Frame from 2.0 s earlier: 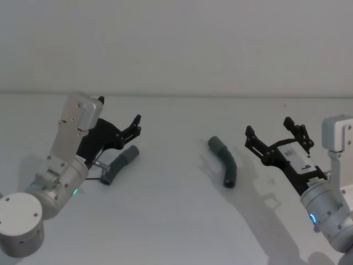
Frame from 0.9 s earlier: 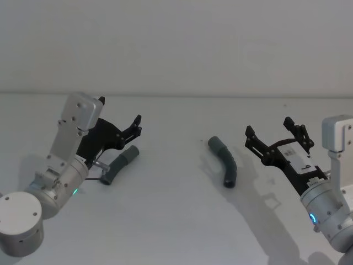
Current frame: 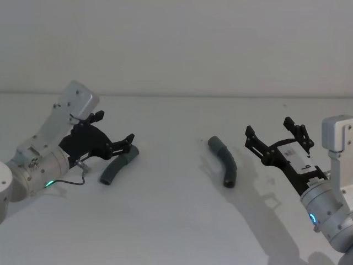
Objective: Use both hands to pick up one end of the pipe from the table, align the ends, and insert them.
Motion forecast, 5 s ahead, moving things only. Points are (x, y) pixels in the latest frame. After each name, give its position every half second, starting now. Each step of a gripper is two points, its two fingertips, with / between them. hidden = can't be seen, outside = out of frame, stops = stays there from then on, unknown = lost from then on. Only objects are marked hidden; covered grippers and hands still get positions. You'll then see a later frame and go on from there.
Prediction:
gray hose with white connector: (121, 163) (121, 163) (121, 163) (121, 163) (121, 163) (121, 163) (120, 161) (118, 158) stops
robot's left gripper: (104, 112)/(132, 136) (106, 121)/(132, 146) (105, 130)/(130, 153) (106, 133)/(131, 155) (107, 135)/(132, 157) (109, 138)/(134, 159) (111, 142)/(132, 159) (117, 147)/(126, 154) stops
robot's right gripper: (249, 129)/(286, 120) (249, 129)/(286, 120) (249, 129)/(286, 120) (249, 129)/(286, 120) (249, 129)/(286, 120) (249, 129)/(286, 120) (249, 129)/(286, 120) (249, 129)/(286, 120) (246, 127)/(282, 117) (236, 131)/(269, 121) (226, 145)/(257, 132)

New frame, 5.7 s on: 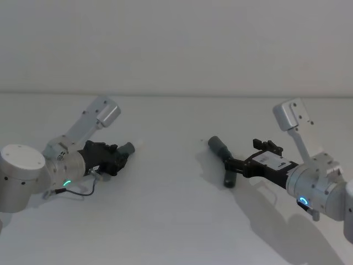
curved gray hose with socket: (226, 160) (226, 160) (226, 160) (225, 160) (225, 160) (224, 160) (224, 160) (222, 160) (219, 162) (216, 164) (215, 165)
robot's right gripper: (224, 157)/(253, 142) (219, 159)/(248, 145) (213, 163)/(240, 149) (207, 166)/(235, 152) (204, 167)/(231, 154) (204, 167)/(231, 154) (204, 169)/(231, 156) (205, 169)/(229, 157) (212, 166)/(223, 160) stops

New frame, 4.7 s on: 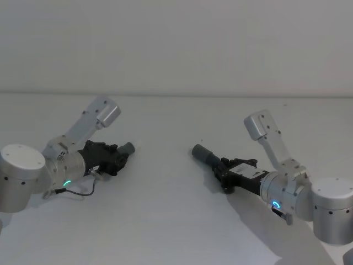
gray hose with white connector: (117, 157) (118, 157) (125, 147) (130, 136) (134, 131) (137, 132) (139, 134) (139, 134) (141, 137) stops
curved gray hose with socket: (215, 165) (215, 165) (216, 151) (216, 136) (217, 137) (218, 139) (218, 146) (218, 160) (218, 161) (215, 163) (215, 162)
robot's left gripper: (117, 147)/(126, 154) (118, 147)/(127, 154) (126, 136)/(135, 144) (130, 125)/(139, 134) (136, 122)/(143, 131) (139, 122)/(145, 132) (143, 124)/(147, 135) (143, 124)/(146, 137) (145, 127)/(148, 139) stops
robot's right gripper: (214, 165)/(221, 162) (214, 165)/(221, 162) (214, 150)/(222, 147) (214, 134)/(222, 130) (217, 138)/(224, 133) (218, 141)/(224, 134) (218, 149)/(222, 141) (217, 162)/(221, 154) (217, 163)/(220, 155) (214, 165)/(217, 156) (213, 167)/(216, 158)

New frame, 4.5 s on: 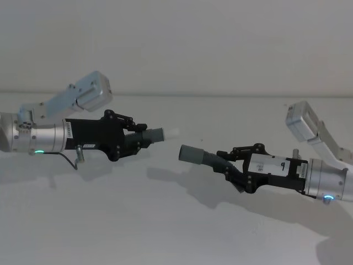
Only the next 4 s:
gray hose with white connector: (143, 138) (141, 138) (140, 139) (140, 140) (142, 142) (144, 142) stops
curved gray hose with socket: (215, 163) (215, 162) (214, 161) (212, 157) (211, 153) (211, 151) (210, 149) stops
robot's left gripper: (147, 128)/(150, 140) (145, 128)/(148, 140) (144, 129)/(147, 141) (145, 130)/(148, 143) (146, 132)/(149, 144) (148, 132)/(151, 145) stops
robot's right gripper: (214, 165)/(217, 156) (213, 167)/(216, 158) (213, 164)/(216, 155) (211, 159)/(215, 150) (211, 155)/(215, 147) (211, 152)/(214, 144) (210, 151)/(214, 142) stops

